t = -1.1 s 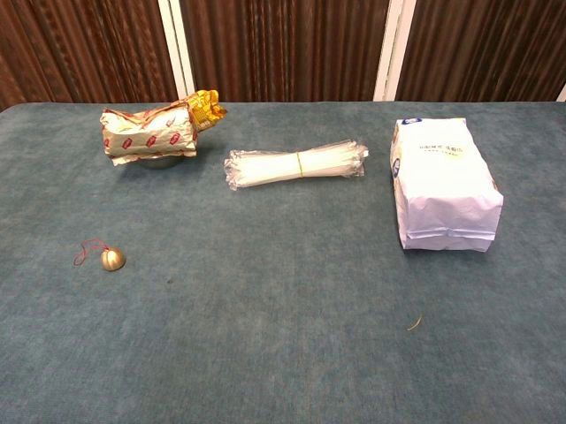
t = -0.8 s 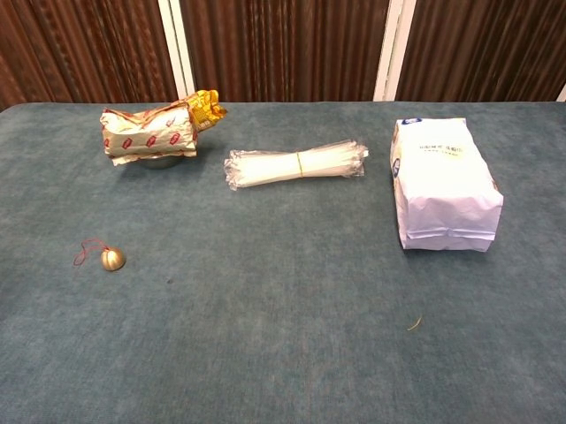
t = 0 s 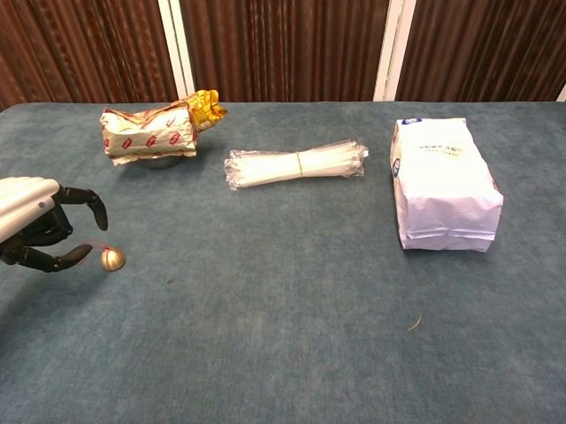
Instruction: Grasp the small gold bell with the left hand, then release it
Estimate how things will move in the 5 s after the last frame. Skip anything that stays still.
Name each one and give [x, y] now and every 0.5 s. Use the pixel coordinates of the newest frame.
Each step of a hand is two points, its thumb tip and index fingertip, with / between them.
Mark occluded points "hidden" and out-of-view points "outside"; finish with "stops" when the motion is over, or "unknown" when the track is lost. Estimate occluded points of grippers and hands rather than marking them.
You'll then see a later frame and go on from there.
small gold bell with red string: [112, 259] [112, 259] [113, 259] [113, 259] [113, 259] [114, 259] [114, 254] [104, 243] [88, 233] [98, 252] [98, 265]
left robot hand: [91, 246]/[104, 229] [101, 254]/[112, 238] [109, 257]/[116, 246] [109, 256]/[114, 246] [109, 254]/[110, 248] [110, 253]/[109, 248] [111, 248]/[110, 244] [101, 238]/[101, 234] [87, 227]/[87, 223] [93, 245]/[95, 239] [95, 253]/[122, 219]

